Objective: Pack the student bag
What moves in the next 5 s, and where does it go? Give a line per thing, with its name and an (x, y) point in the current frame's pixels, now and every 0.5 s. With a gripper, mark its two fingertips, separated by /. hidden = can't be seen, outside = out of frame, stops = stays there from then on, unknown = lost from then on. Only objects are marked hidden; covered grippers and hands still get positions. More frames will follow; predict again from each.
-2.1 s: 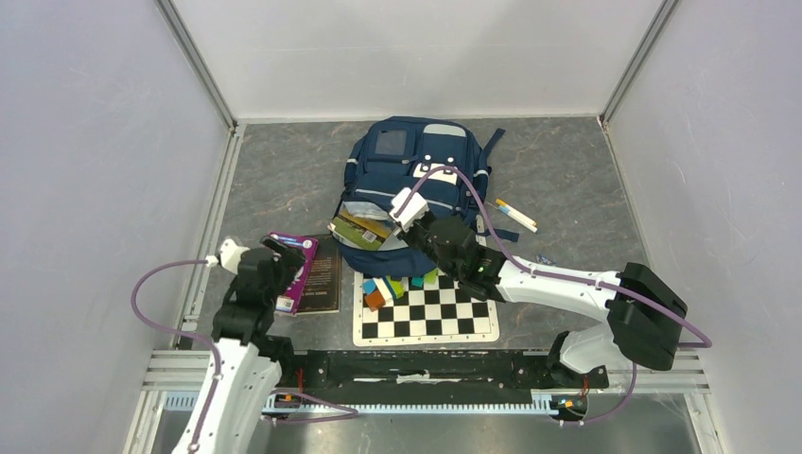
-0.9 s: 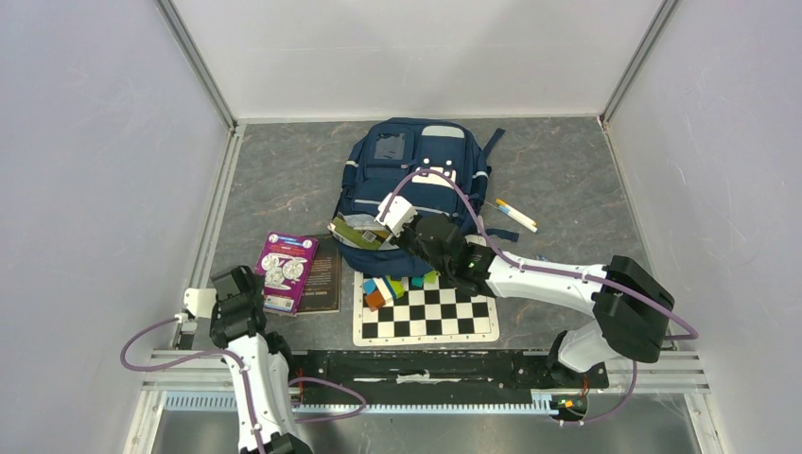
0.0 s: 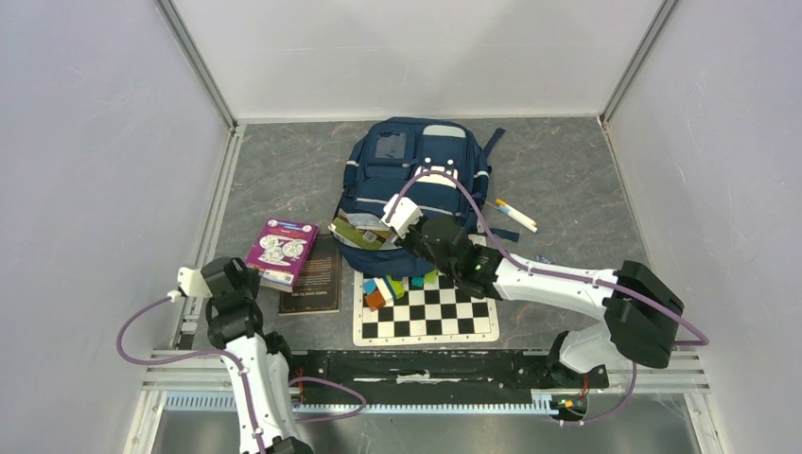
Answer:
purple book: (282, 253) (292, 236) (302, 219) (312, 202) (333, 205) (354, 208) (368, 209) (370, 209) (366, 212) (357, 224) (326, 224)
robot's left gripper: (247, 273)/(247, 273) (246, 227)/(246, 227) (249, 190)/(249, 190) (271, 196)/(271, 196) (281, 196)/(281, 196) (280, 204)/(287, 184) (288, 215)/(299, 194) (326, 222)/(338, 204) (323, 218)/(332, 201) (329, 223)/(335, 210) (312, 219)/(316, 213)
robot's right gripper: (399, 222)/(399, 222) (413, 247)/(422, 237) (397, 249)/(419, 215) (362, 267)/(372, 231) (326, 240)/(332, 209) (348, 215)/(350, 209) (387, 213)/(390, 208) (373, 219)/(376, 213) (371, 224)/(374, 218) (361, 233)/(363, 228) (360, 253)/(371, 219)

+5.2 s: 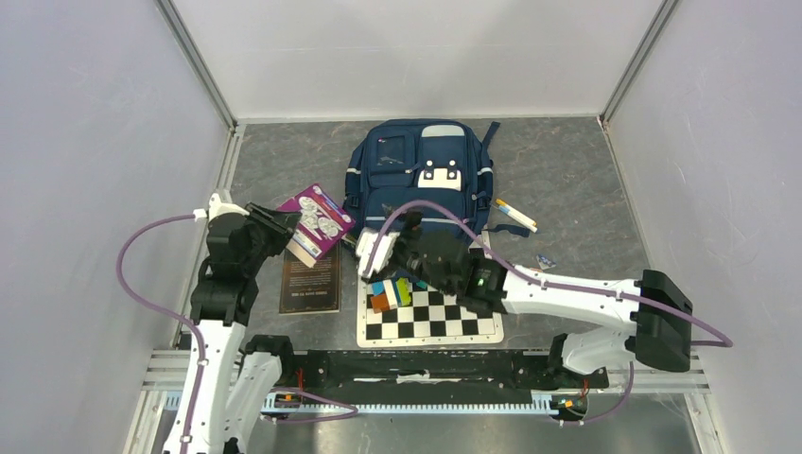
purple book: (315, 223) (301, 242) (309, 248) (332, 247) (358, 239) (379, 226) (387, 224) (393, 226) (390, 226) hidden hidden
robot's left gripper: (294, 219)/(298, 213) (280, 240)/(285, 234) (287, 246)/(292, 240) (314, 236)/(318, 231) (338, 235)/(340, 230) (366, 212)/(370, 207) (380, 197)/(384, 192) (358, 214)/(383, 198) (307, 246)/(334, 229) (284, 276)/(307, 252) (268, 277)/(287, 249)
robot's right gripper: (366, 246)/(380, 208) (366, 247)/(375, 214) (380, 244)/(381, 240) (380, 184)/(380, 184) (383, 170)/(383, 170) (381, 174)/(381, 174) (383, 173)/(383, 173) (390, 173)/(390, 173) (393, 189)/(393, 189) (379, 225)/(401, 198) (328, 272)/(347, 247)

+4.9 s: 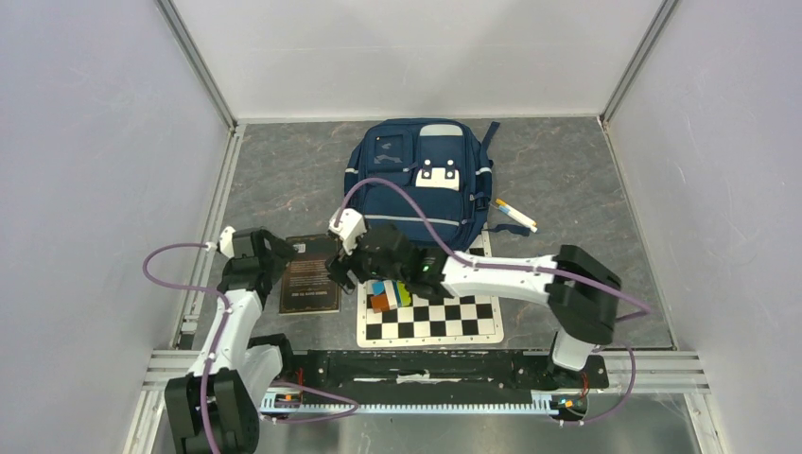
dark brown book: (311, 273) (311, 273) (311, 273) (311, 272) (314, 273) (310, 269) (308, 270) (313, 274) (347, 200) (352, 212) (340, 213)
robot's left gripper: (270, 277)/(289, 250) (271, 273)/(289, 246) (280, 269)/(296, 246) (281, 273)/(294, 253) (285, 282)/(296, 260) (283, 281)/(291, 266) (281, 284)/(289, 268) (257, 259)/(277, 232) (273, 209)/(298, 201) (319, 211)/(333, 211) (330, 207)/(330, 207)
robot's right gripper: (330, 271)/(349, 244) (322, 267)/(344, 248) (317, 267)/(338, 252) (310, 261)/(333, 247) (316, 269)/(340, 253) (309, 259)/(325, 248) (315, 252)/(316, 251) (318, 262)/(318, 262) (366, 186)/(366, 186) (376, 200)/(376, 200) (383, 217)/(397, 201)

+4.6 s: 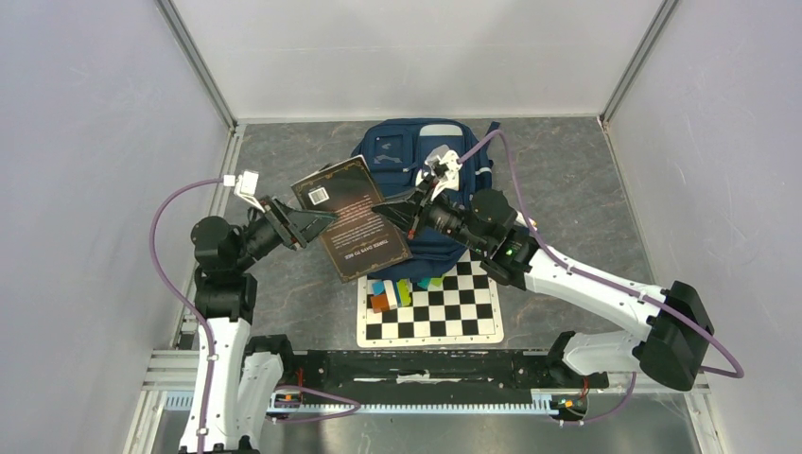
navy blue backpack: (417, 198) (417, 198) (417, 198) (417, 198) (417, 198) (422, 194) (425, 192) (427, 190) (435, 185) stops
dark brown book: (352, 218) (329, 214) (278, 226) (275, 226) (301, 226) (351, 229) (385, 230) (412, 231) (424, 227) stops
green book: hidden hidden (372, 236) (372, 236) (372, 236) hidden hidden (380, 228) (384, 224) stops
robot's left gripper: (327, 212)/(335, 212) (314, 195)/(315, 195) (272, 219)/(272, 219) (267, 220)/(268, 219) (291, 217)/(291, 217) (337, 213)/(338, 213) (395, 235)/(396, 235) (397, 211)/(398, 211) (366, 210)/(388, 200) (364, 246)/(383, 238) (394, 258)/(405, 251)
robot's right gripper: (374, 203)/(374, 203) (391, 224)/(412, 199) (396, 269)/(407, 238) (379, 262)/(387, 236) (389, 228)/(389, 228) (406, 174)/(406, 174) (405, 159)/(405, 159) (409, 180)/(409, 180) (408, 191)/(408, 191) (407, 198)/(407, 198) (408, 198)/(408, 198)

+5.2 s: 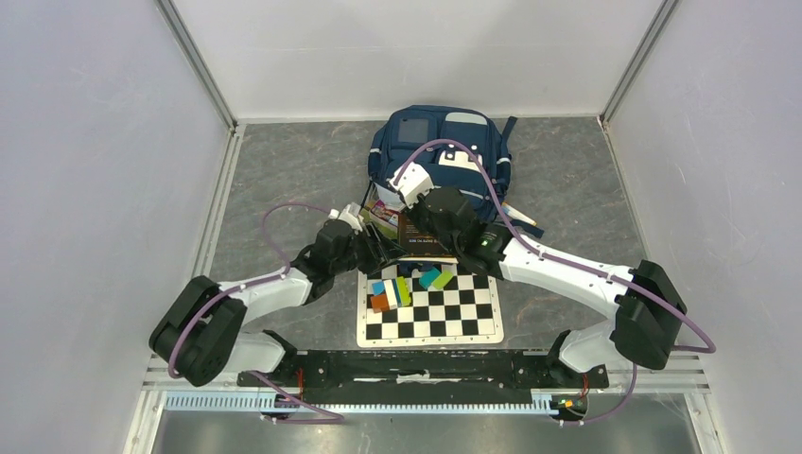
checkerboard mat: (429, 290) (429, 290) (429, 290) (429, 290) (430, 291) (431, 291) (431, 291) (431, 291) (415, 288) (409, 290) (409, 291)
multicoloured block cluster: (391, 295) (391, 295) (391, 295) (391, 295) (392, 295) (392, 295) (392, 295) (392, 295) (378, 290) (371, 294) (371, 296)
lime green block: (442, 278) (442, 279) (442, 280) (442, 280) (444, 283) (445, 285) (445, 285) (445, 285) (431, 286) stops
robot's left gripper: (397, 259)/(407, 252) (411, 248)/(412, 248) (403, 226)/(403, 226) (401, 212)/(402, 212) (347, 214)/(371, 202) (335, 222)/(358, 208) (350, 245)/(367, 235) (371, 242)/(373, 239) (361, 220)/(361, 220) (356, 235)/(360, 232) (359, 241)/(361, 240)
robot's right gripper: (409, 199)/(409, 199) (409, 198)/(409, 198) (412, 203)/(412, 203) (413, 208)/(413, 208) (421, 224)/(421, 224) (406, 262)/(426, 231) (427, 245)/(452, 218) (430, 247)/(456, 221) (447, 239)/(479, 222) (454, 249)/(486, 236) (462, 253)/(495, 243)

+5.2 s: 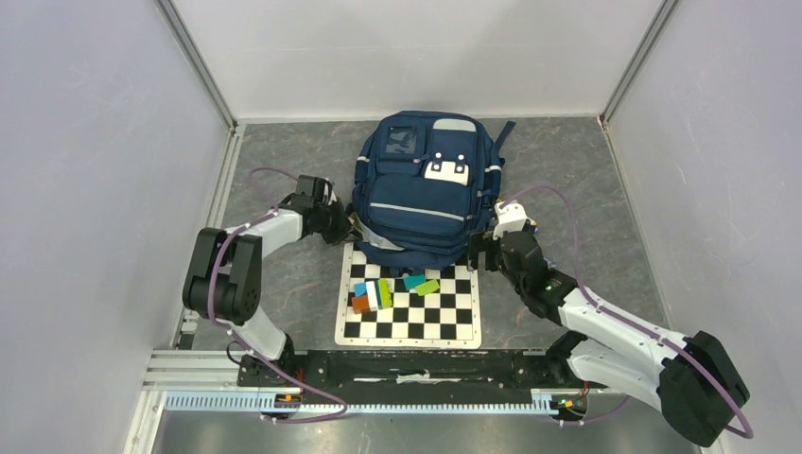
navy blue backpack: (425, 189) (403, 199) (380, 209) (369, 215) (366, 217) (363, 217) (360, 216) (354, 213) stops
robot's left gripper: (360, 237)/(360, 237) (341, 182)/(341, 182) (301, 226)/(301, 226) (266, 236)/(290, 230) (308, 235)/(334, 232) (363, 227)/(391, 240) (377, 228)/(406, 245) (388, 234)/(390, 235) (382, 228)/(382, 228) (377, 226)/(377, 226) (376, 225)/(376, 225)
robot's right gripper: (466, 246)/(498, 239) (435, 248)/(462, 240) (437, 232)/(463, 217) (429, 246)/(441, 223) (437, 257)/(447, 236) (428, 248)/(438, 231) (424, 242)/(432, 228) (419, 234)/(426, 223) (425, 224)/(435, 210) (417, 237)/(426, 220) (413, 230)/(419, 217)

